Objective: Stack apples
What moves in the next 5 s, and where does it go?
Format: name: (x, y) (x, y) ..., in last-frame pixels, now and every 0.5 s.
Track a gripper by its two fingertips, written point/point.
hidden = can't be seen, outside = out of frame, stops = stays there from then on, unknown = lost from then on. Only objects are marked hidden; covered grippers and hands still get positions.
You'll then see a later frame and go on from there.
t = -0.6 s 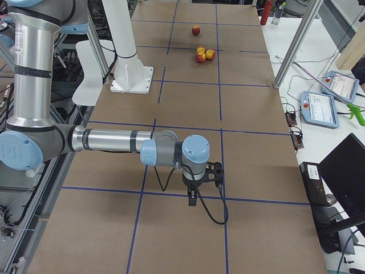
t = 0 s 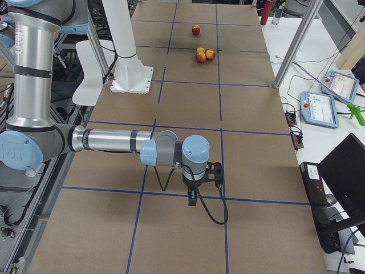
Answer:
red apple: (196, 30) (196, 30) (196, 30) (196, 30) (196, 30) (196, 30) (198, 31) (201, 33) (205, 35) (204, 42) (204, 45)
right gripper: outside outside outside (199, 28)/(199, 24) (197, 29)/(198, 25) (195, 31)/(197, 27) (196, 33)/(198, 29) (201, 35)/(201, 31) (205, 37)/(205, 33) (204, 43)/(204, 39) (205, 47)/(204, 43)

